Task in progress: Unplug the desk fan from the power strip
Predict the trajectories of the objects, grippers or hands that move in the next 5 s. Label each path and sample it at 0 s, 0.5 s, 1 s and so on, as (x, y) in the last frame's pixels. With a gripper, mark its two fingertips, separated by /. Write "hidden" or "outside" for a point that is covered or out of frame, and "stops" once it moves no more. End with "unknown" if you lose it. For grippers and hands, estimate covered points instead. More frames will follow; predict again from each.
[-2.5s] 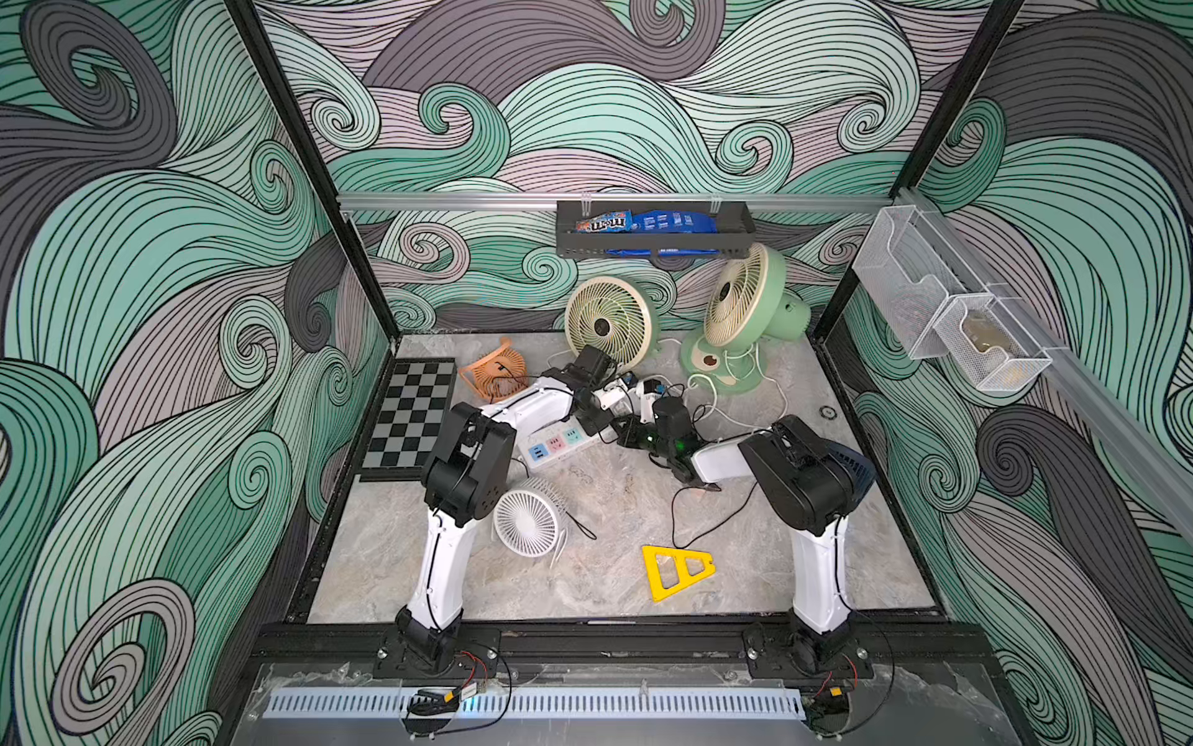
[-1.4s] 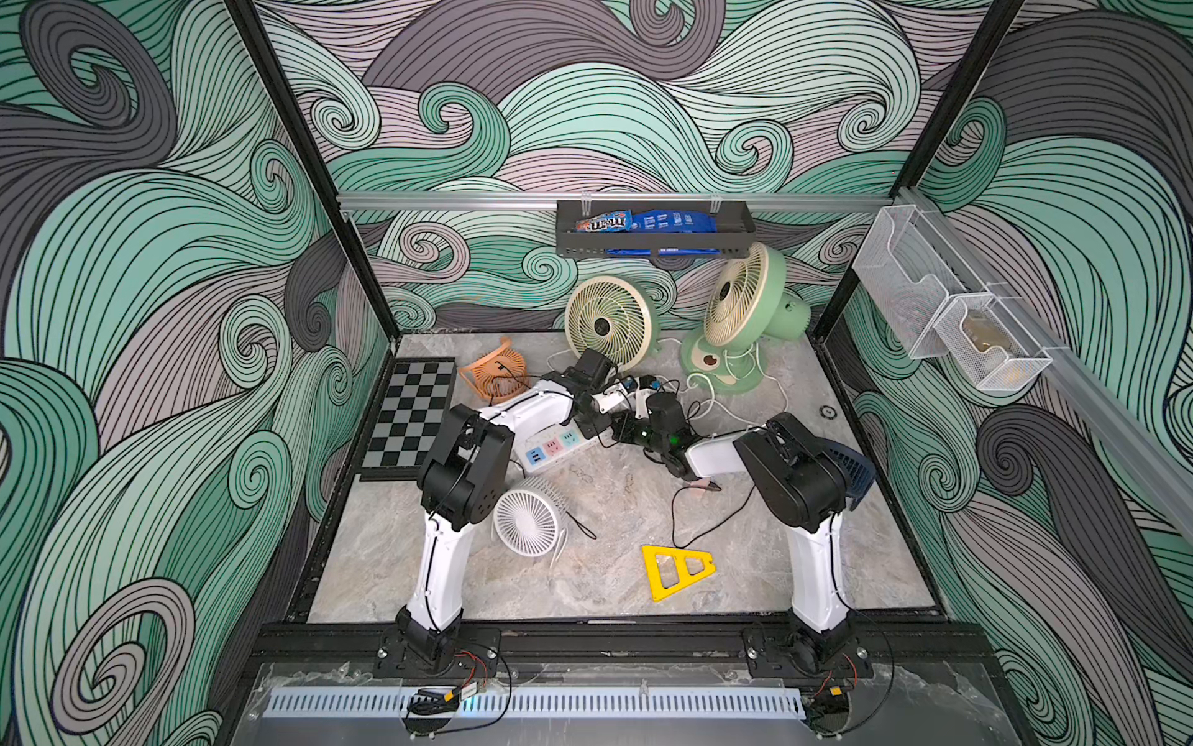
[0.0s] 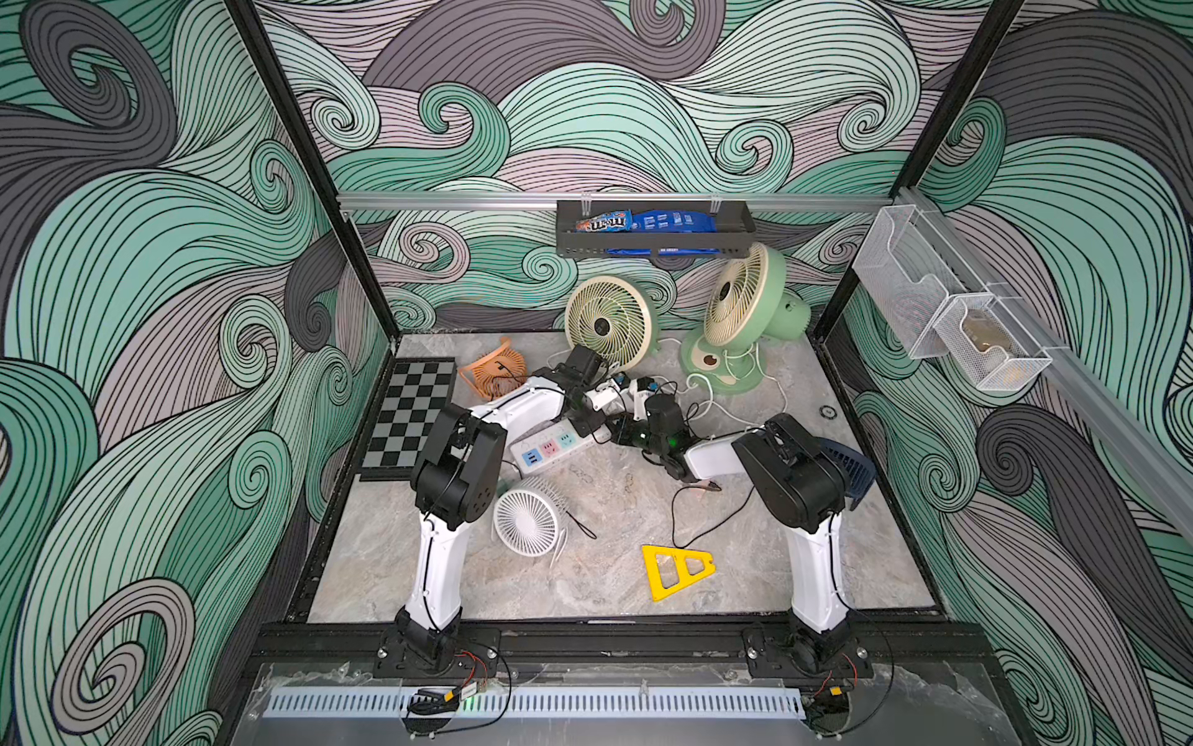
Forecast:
left gripper: (602, 427)/(589, 436) (602, 427)/(589, 436) (602, 427)/(589, 436) (600, 415)/(587, 424) (597, 400)/(585, 408) (595, 389)/(583, 396) (595, 392)/(583, 399) (597, 397)/(586, 404) (603, 405)/(592, 412) (610, 411)/(597, 420) (614, 412)/(601, 421)
right gripper: (604, 421)/(611, 433) (604, 421)/(611, 433) (604, 421)/(611, 433) (614, 415)/(621, 428) (626, 407)/(633, 421) (635, 401)/(642, 416) (629, 403)/(637, 416) stops

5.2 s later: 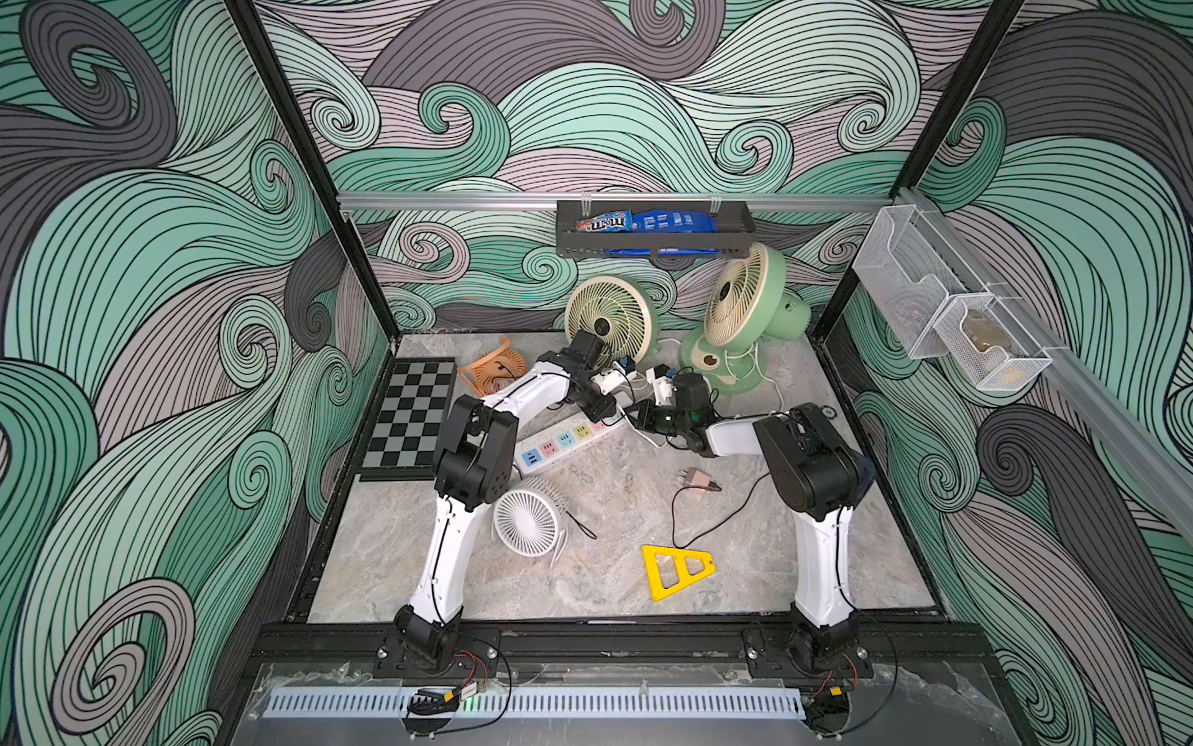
white fan plug: (615, 407) hidden hidden hidden hidden (617, 408) (620, 406) (621, 412) (623, 420) (655, 418) (666, 421)
left gripper: (615, 412)/(602, 421) (616, 415)/(603, 424) (618, 417)/(605, 427) (619, 419)/(605, 429) (617, 418)/(604, 427) (615, 416)/(602, 425) (616, 408)/(603, 419) (617, 412)/(604, 423) (619, 420)/(606, 429) (655, 416)/(642, 425) (671, 419)/(658, 428)
right gripper: (624, 408)/(632, 420) (624, 408)/(631, 420) (623, 408)/(631, 420) (622, 408)/(630, 420) (622, 408)/(629, 420) (621, 408)/(628, 420) (643, 388)/(652, 401) (641, 397)/(649, 410) (628, 414)/(636, 425) (696, 397)/(704, 411) (743, 402)/(751, 418)

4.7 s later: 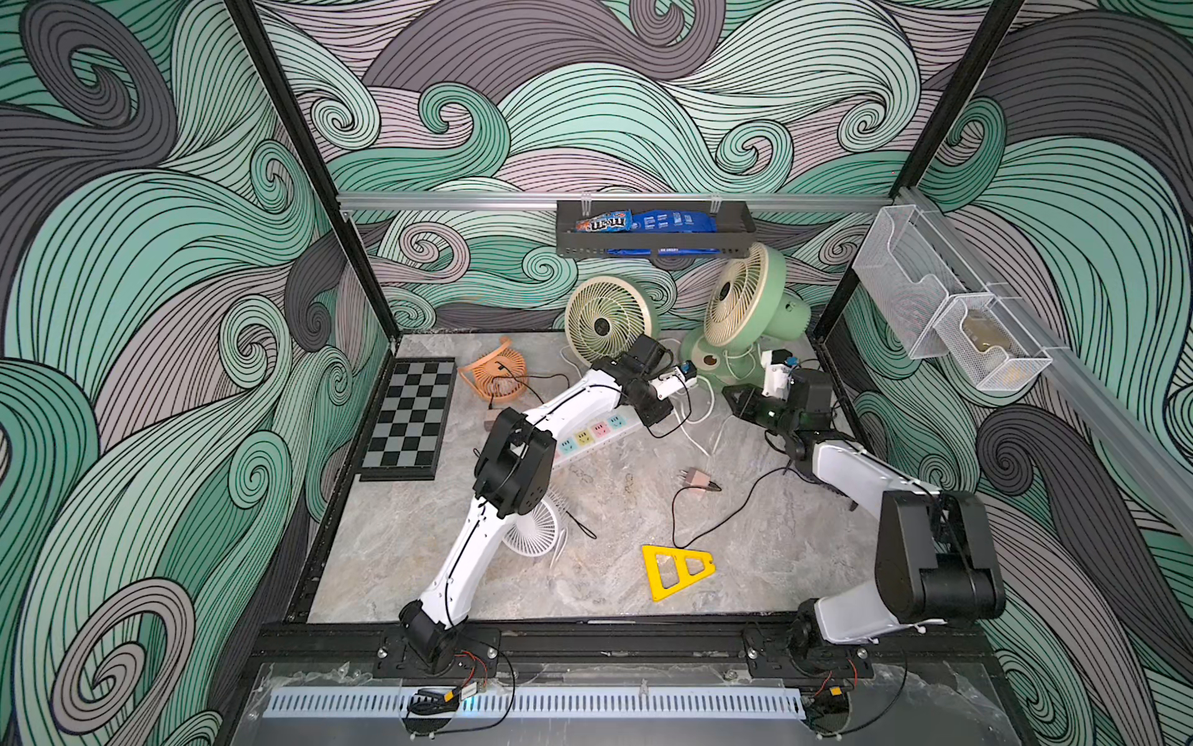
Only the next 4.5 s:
left gripper: (669, 414)/(656, 423) (673, 421)/(660, 431) (673, 431)/(660, 440) (634, 405)/(619, 421) (531, 419)/(518, 443) (500, 444)/(493, 477) (492, 437)/(489, 475) (483, 432)/(484, 469) stops
right gripper: (723, 390)/(731, 405) (757, 410)/(764, 427) (759, 414)/(764, 435) (761, 421)/(764, 449) (749, 419)/(749, 453) (737, 424)/(739, 462) (732, 427)/(732, 466) (726, 424)/(728, 463) (726, 434)/(728, 474) (727, 447)/(729, 488)

